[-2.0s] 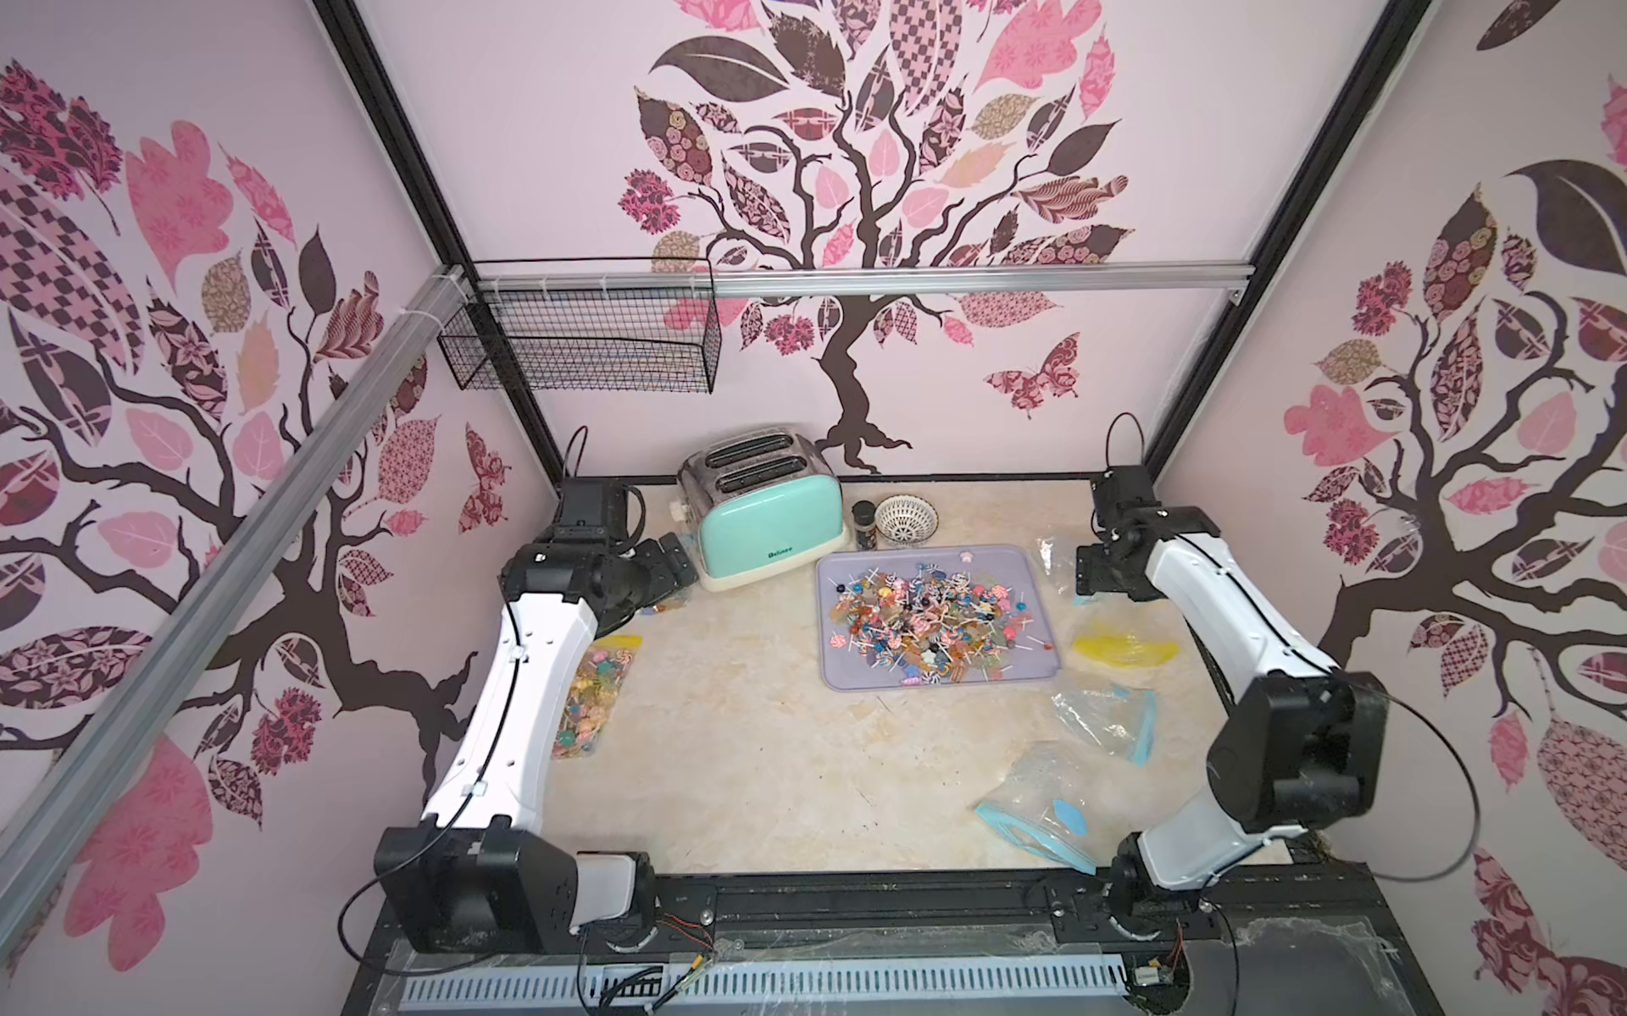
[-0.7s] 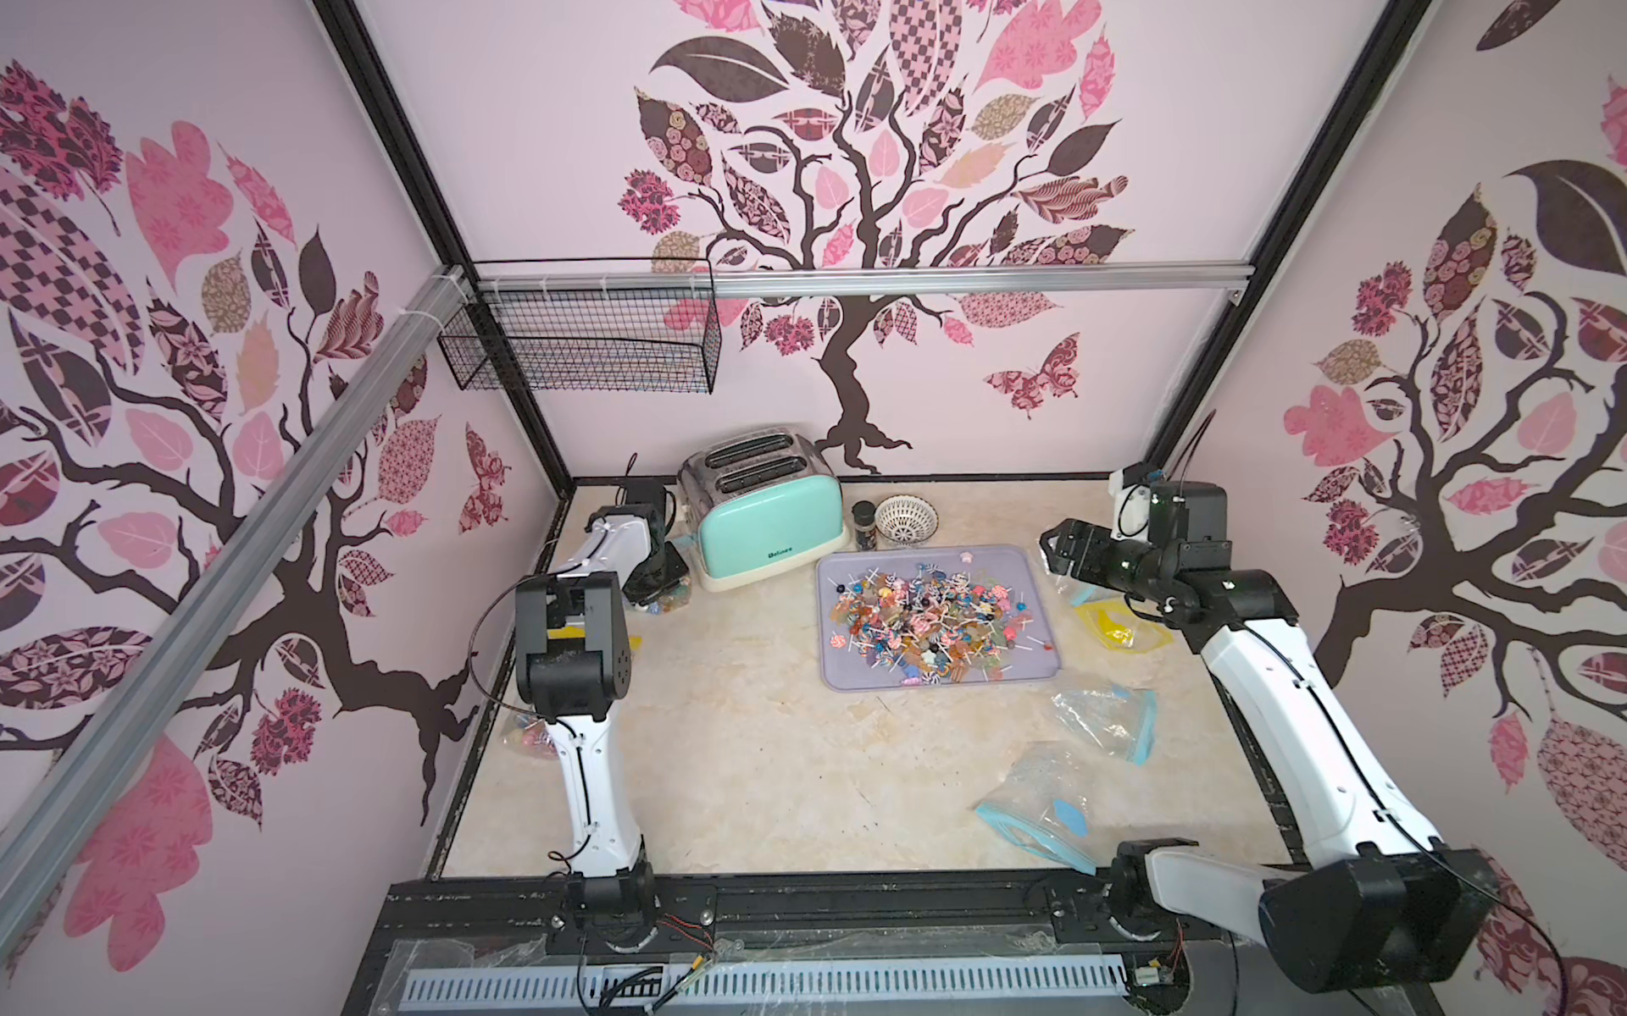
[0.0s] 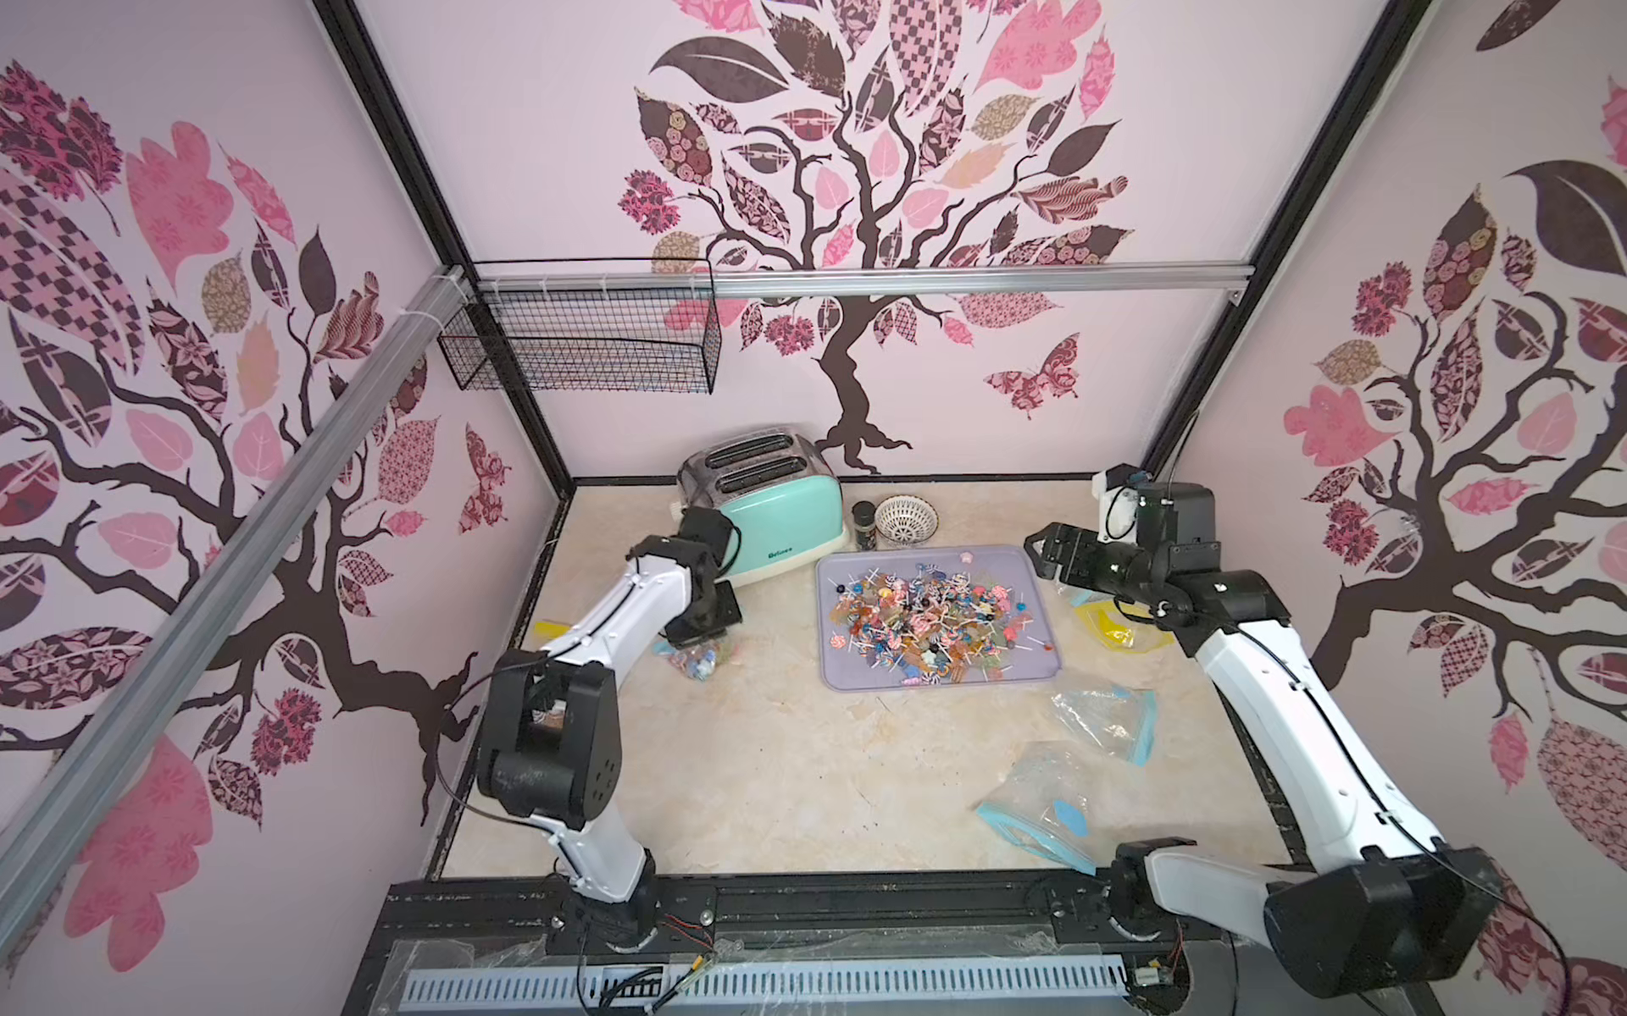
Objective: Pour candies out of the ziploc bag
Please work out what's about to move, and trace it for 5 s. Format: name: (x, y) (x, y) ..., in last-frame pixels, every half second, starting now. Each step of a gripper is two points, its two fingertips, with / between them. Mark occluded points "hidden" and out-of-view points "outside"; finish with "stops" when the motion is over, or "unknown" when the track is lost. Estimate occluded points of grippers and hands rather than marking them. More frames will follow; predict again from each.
blue-zip candy bag: (689, 650) (737, 688) (765, 709) (767, 707) (773, 701) (773, 701) (774, 707) stops
robot's left gripper: (708, 632)/(710, 631) (725, 744)/(773, 741) (710, 760)/(711, 759) (705, 732)/(706, 731) (732, 666)/(733, 665) (758, 658)/(759, 657) (761, 674)/(774, 672) (792, 701)/(813, 695) (807, 709)/(823, 704) stops
robot's right gripper: (1027, 542)/(1078, 550) (1014, 557)/(1068, 563) (986, 575)/(1021, 574) (816, 690)/(834, 680) (776, 672)/(796, 664) (795, 728)/(811, 722) (828, 732)/(846, 725) (918, 662)/(936, 660) (915, 673)/(933, 670) stops

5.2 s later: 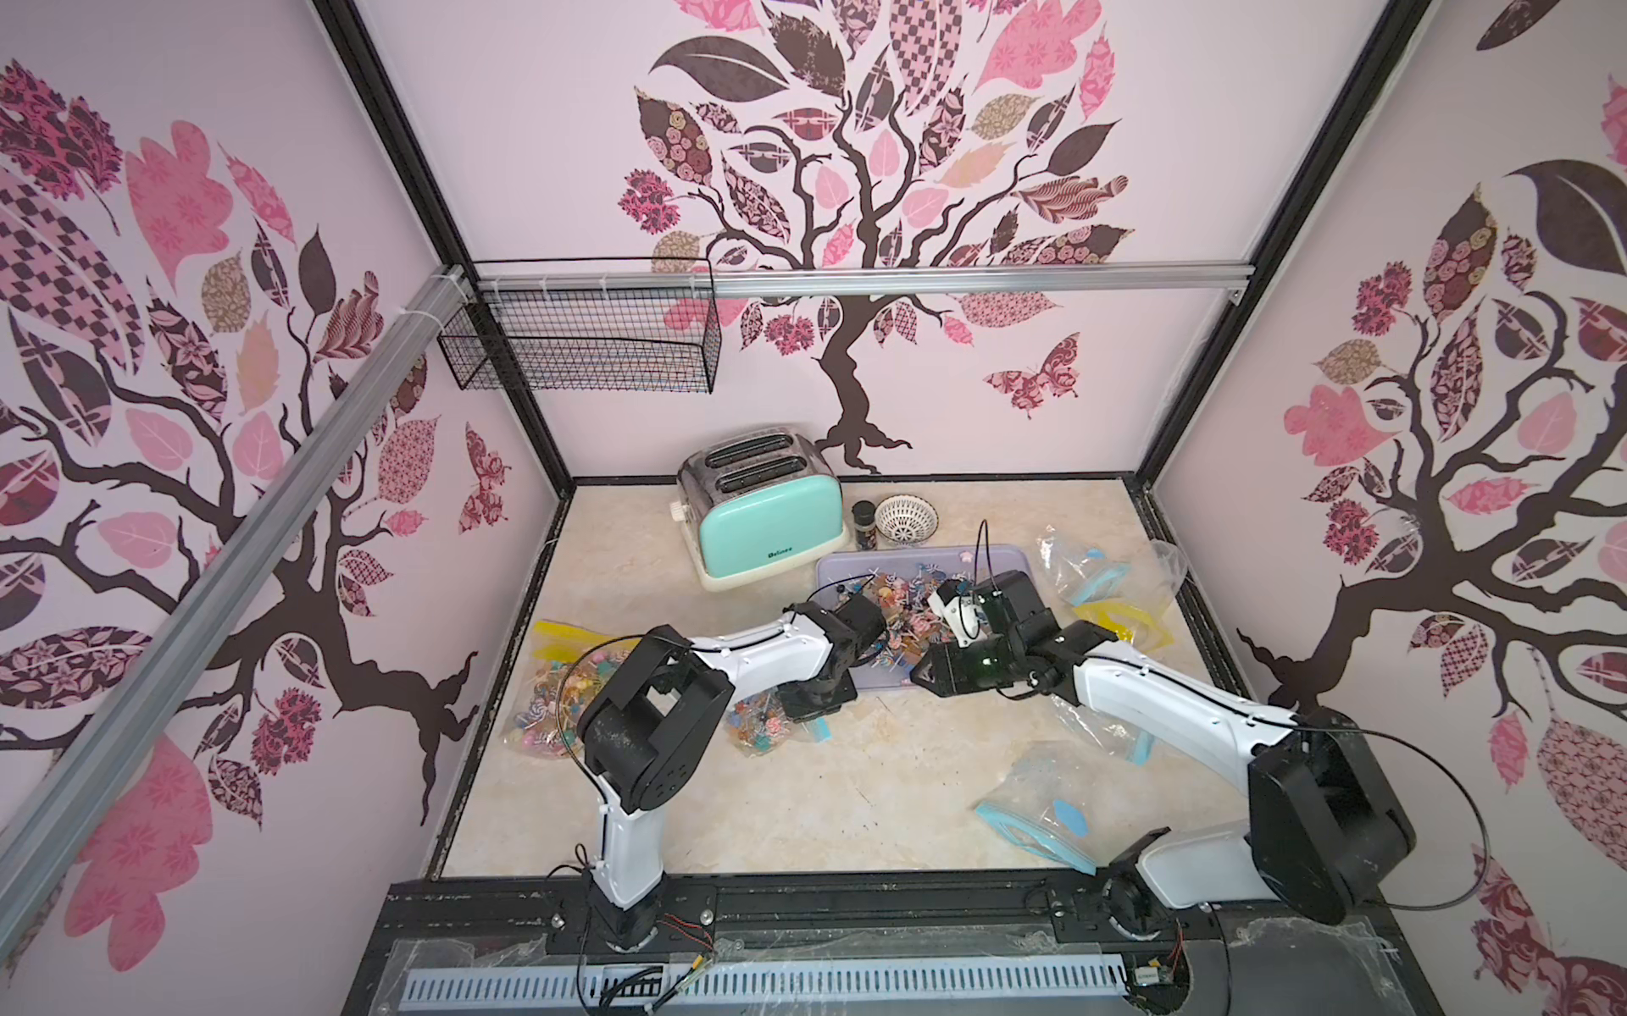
robot's left gripper: (808, 710)/(815, 707) (810, 711)/(811, 711) (818, 752)/(818, 751) (824, 746)/(825, 745) (823, 748)/(824, 747) (822, 748)/(822, 748) (809, 751)/(830, 746) (810, 746)/(834, 744) (813, 740)/(832, 739) stops
robot's right gripper: (912, 674)/(929, 670) (911, 674)/(928, 670) (860, 722)/(872, 718) (838, 748)/(849, 747) (830, 735)/(837, 735) (822, 725)/(827, 725) stops

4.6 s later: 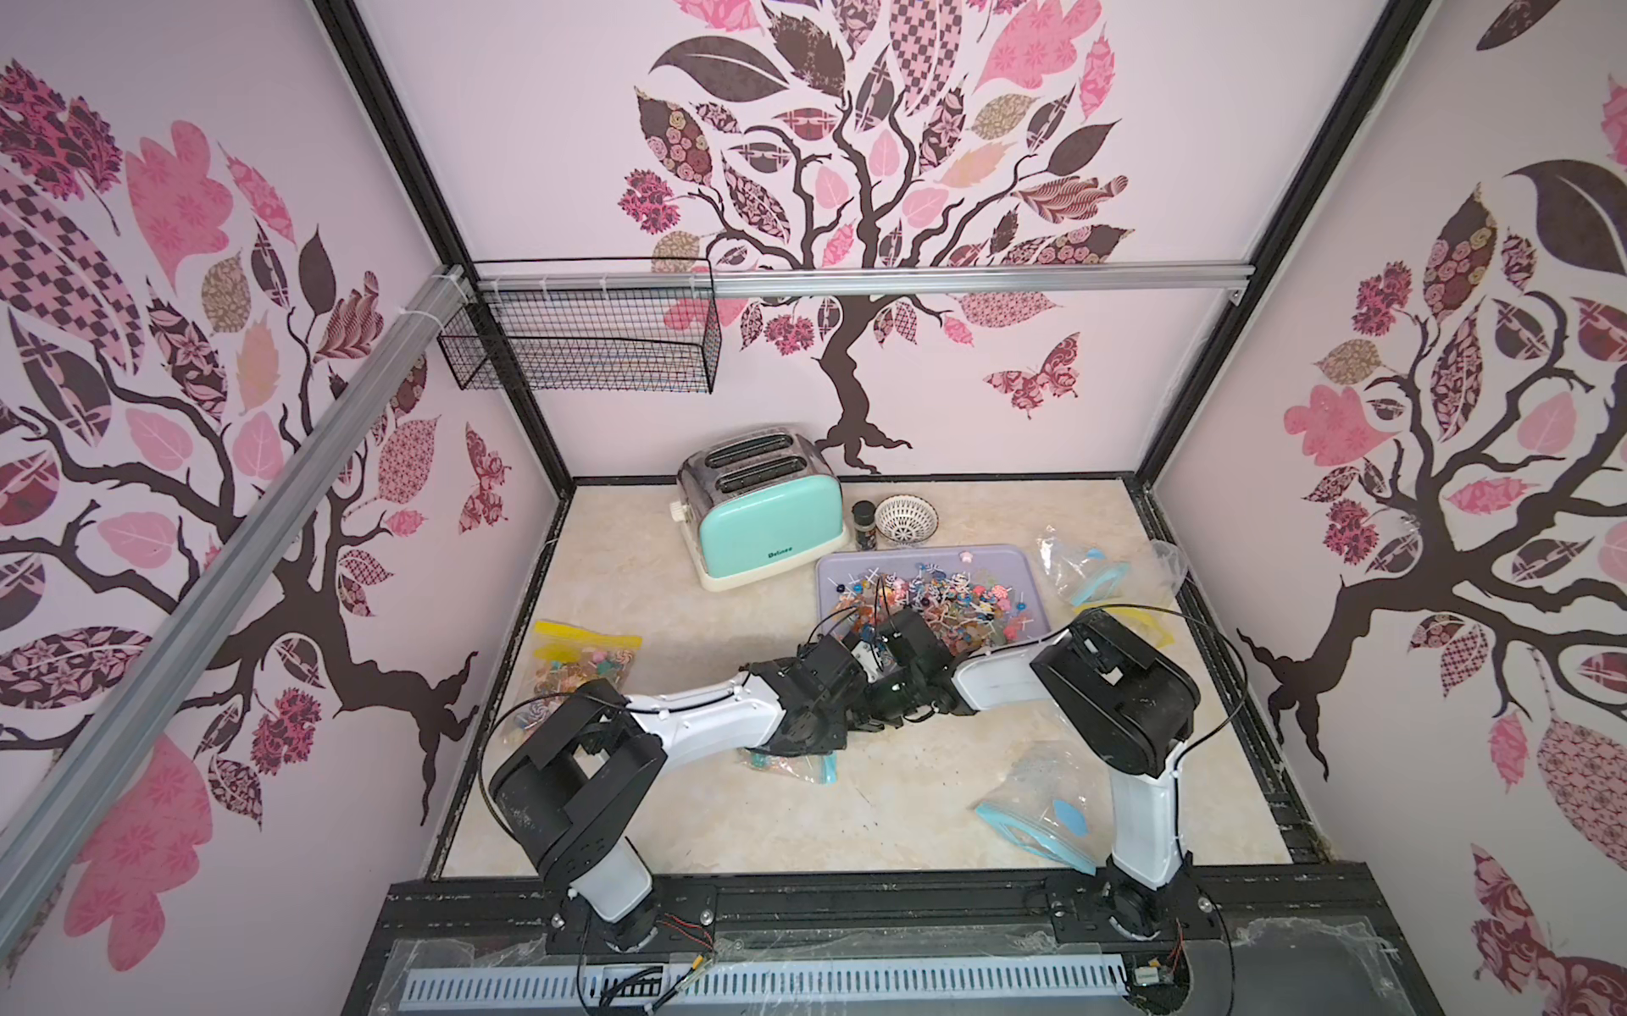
robot's left gripper: (820, 738)/(827, 738) (822, 735)/(823, 735) (818, 727)/(818, 727) (804, 727)/(804, 726) (794, 723)/(795, 723) (804, 713)/(805, 713) (815, 718)/(816, 718) (819, 718)/(820, 717) (750, 710)/(802, 696) (750, 727)/(796, 705) (779, 722)/(807, 708)
robot's right gripper: (824, 724)/(824, 724) (827, 722)/(827, 722) (829, 711)/(829, 711) (836, 711)/(837, 711) (838, 705)/(839, 705) (850, 709)/(853, 709) (832, 689)/(860, 692) (810, 696)/(835, 706) (807, 695)/(822, 701) (820, 706)/(821, 707) (820, 707)/(821, 707)

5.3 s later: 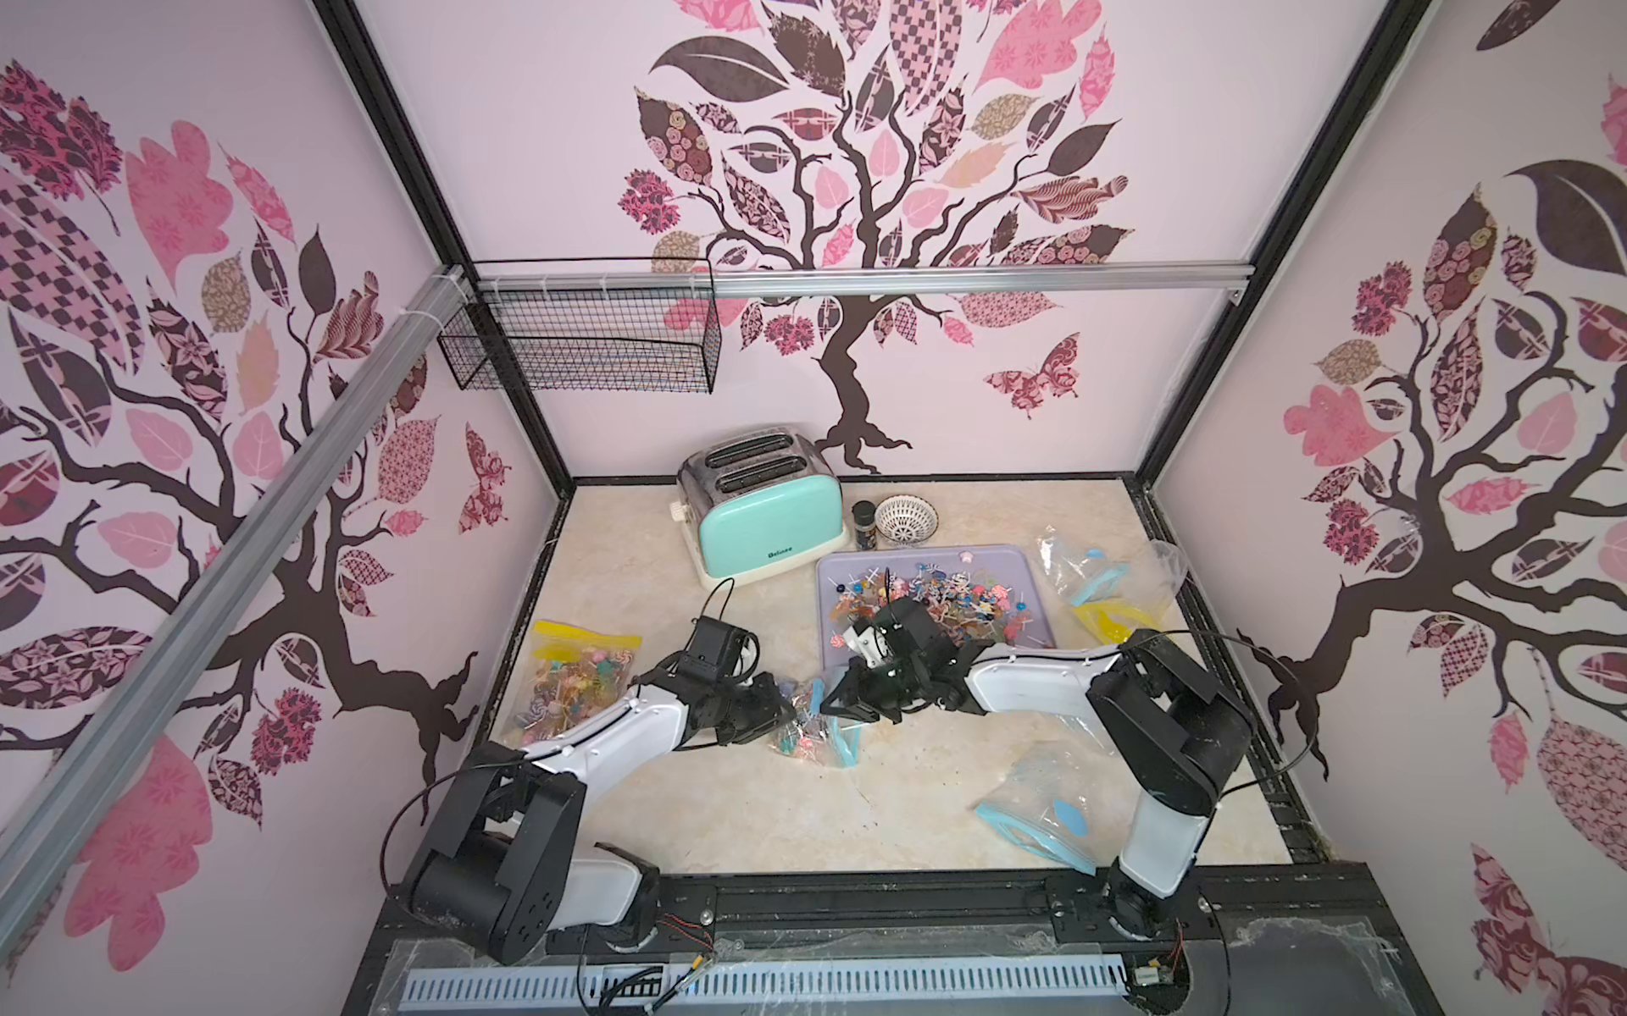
blue-zip candy bag: (813, 724) (813, 724) (813, 724) (813, 722) (812, 714) (811, 704) (841, 669) (916, 600) (961, 589) stops
robot's left gripper: (783, 720)/(795, 715) (775, 730)/(784, 726) (768, 733)/(790, 722) (776, 725)/(777, 724) (773, 723)/(773, 723) (775, 718)/(775, 718) (801, 674)/(802, 673) (888, 593)/(889, 592) (941, 571)/(942, 571) (967, 558)/(968, 558) (968, 553)/(969, 553)
robot's right gripper: (820, 707)/(821, 707) (820, 707)/(820, 707) (820, 708)/(821, 708) (820, 708)/(821, 708) (816, 698)/(816, 698) (807, 671)/(807, 671) (831, 625)/(831, 625) (940, 549)/(941, 549) (981, 551)/(982, 551) (984, 565)/(993, 569) (984, 565)/(1001, 573)

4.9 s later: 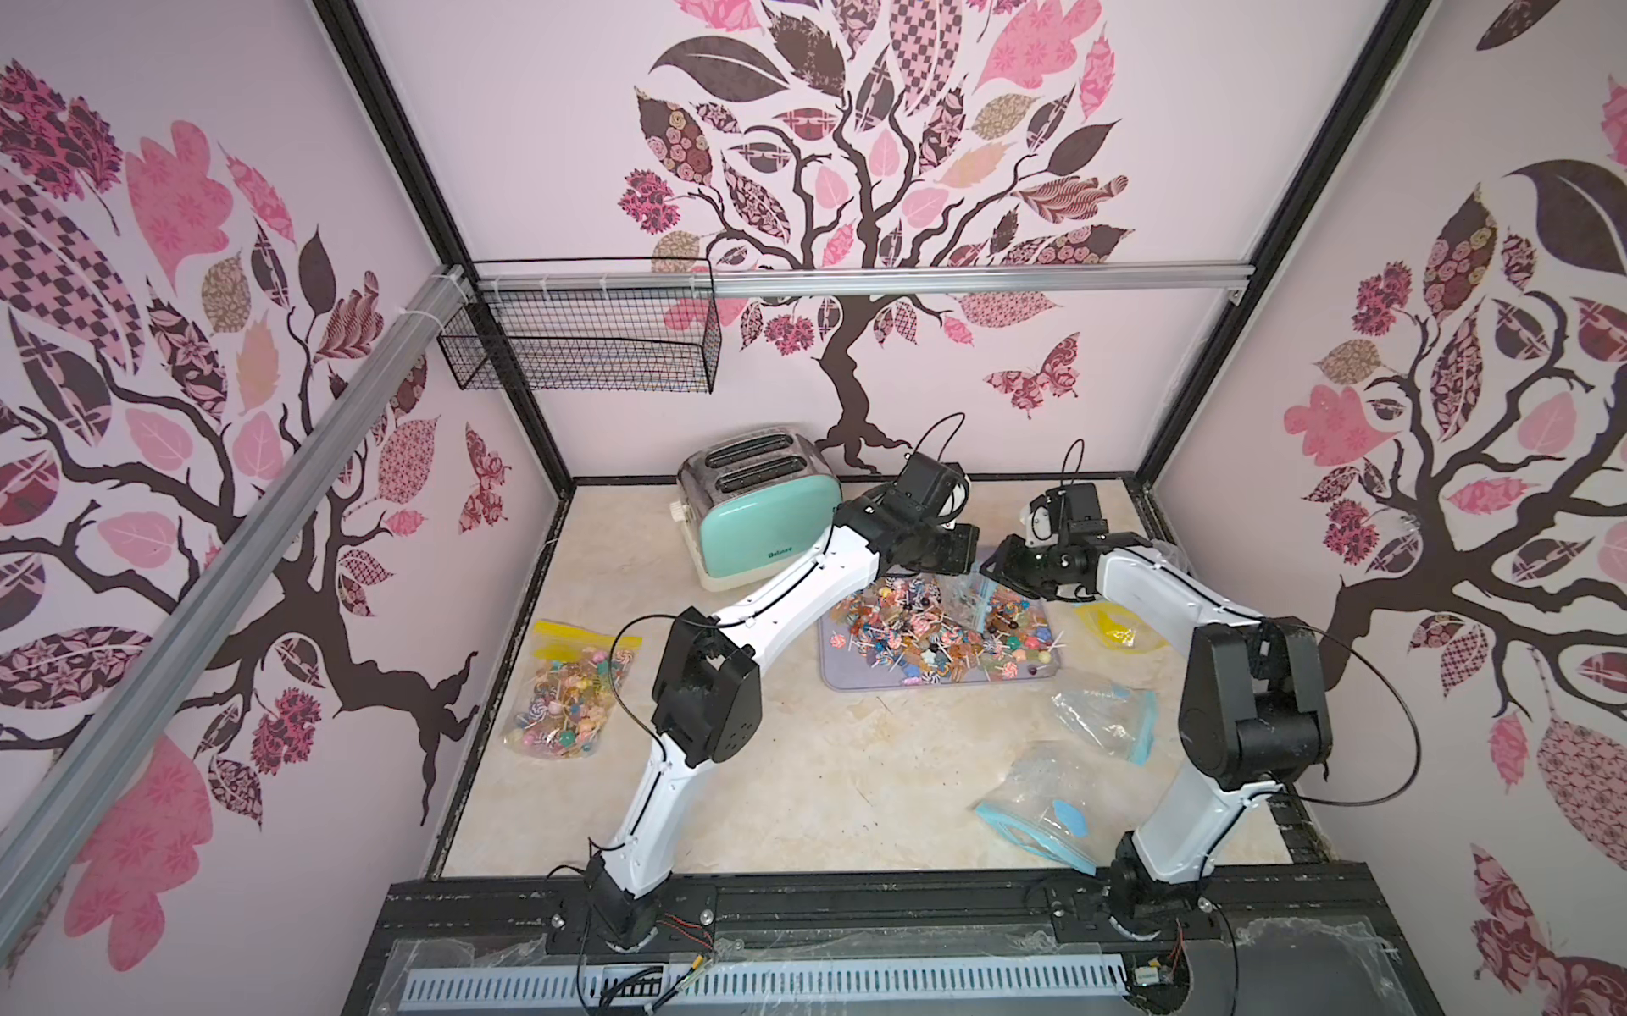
blue-zip candy bag: (964, 597) (938, 582) (814, 596) (745, 620) (736, 626) (732, 627) (732, 627) (735, 627) (745, 631) (745, 645) (745, 645)
yellow-zip candy bag: (572, 691) (572, 691) (572, 691) (572, 691) (572, 691) (574, 690) (590, 690) (659, 707) (728, 755) (753, 777) (754, 777)
robot's left gripper: (968, 553)/(969, 554) (949, 545)/(950, 545) (826, 528)/(827, 528) (734, 613)/(746, 606) (624, 646)/(680, 610) (507, 666)/(534, 632) (543, 687)/(572, 656) (628, 690)/(670, 669) (709, 728)/(756, 726) (761, 711)/(814, 715) (790, 761)/(799, 760)
robot's right gripper: (984, 565)/(1000, 572) (981, 566)/(1007, 577) (977, 573)/(1008, 586) (945, 588)/(978, 597) (921, 601)/(954, 605) (854, 643)/(871, 638) (863, 656)/(873, 653) (873, 655)/(885, 651) (889, 661)/(903, 657) (899, 658)/(916, 654) (910, 650)/(924, 647)

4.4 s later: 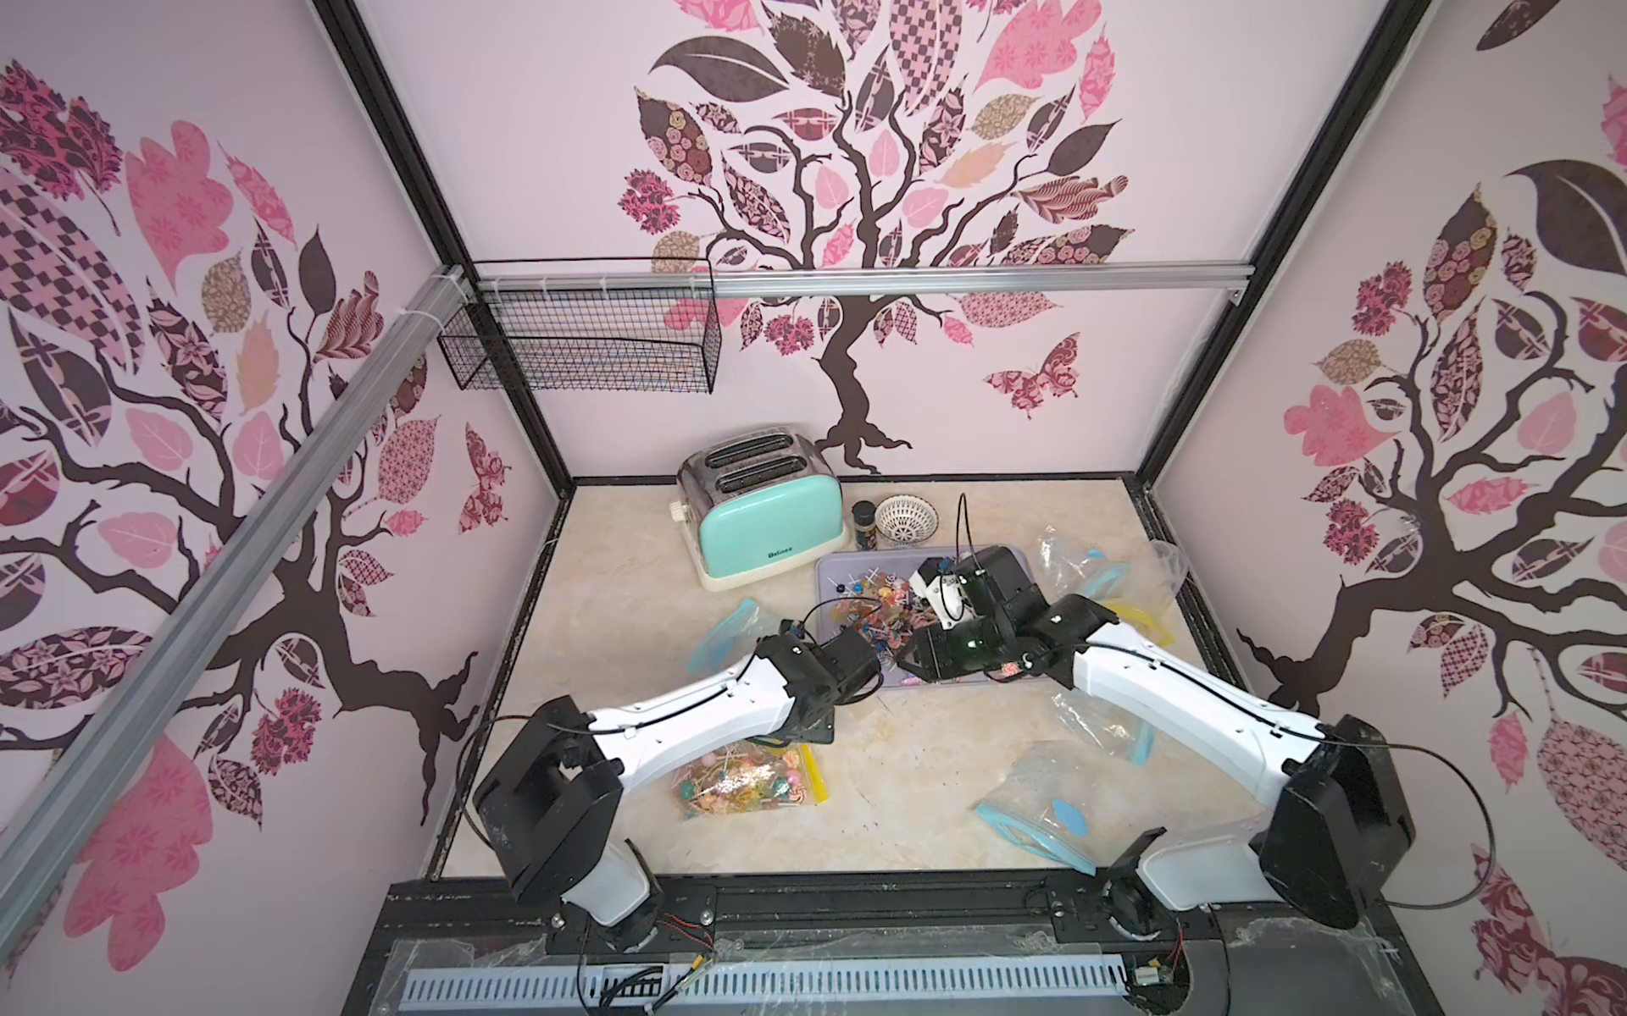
robot's left gripper: (747, 715)/(805, 720) (784, 761)/(792, 760) (799, 757)/(810, 755) (803, 756)/(811, 755) (812, 762)/(813, 761) (816, 772)/(817, 772) (819, 770)/(820, 770) (819, 771)/(820, 770) (818, 771)/(819, 771) (809, 761)/(840, 757) (808, 759)/(827, 757)
robot's right gripper: (897, 659)/(914, 654) (912, 649)/(926, 646) (910, 661)/(924, 658) (910, 664)/(923, 660) (892, 690)/(907, 685) (841, 764)/(854, 758) (825, 757)/(835, 754) (814, 743)/(820, 741) stops

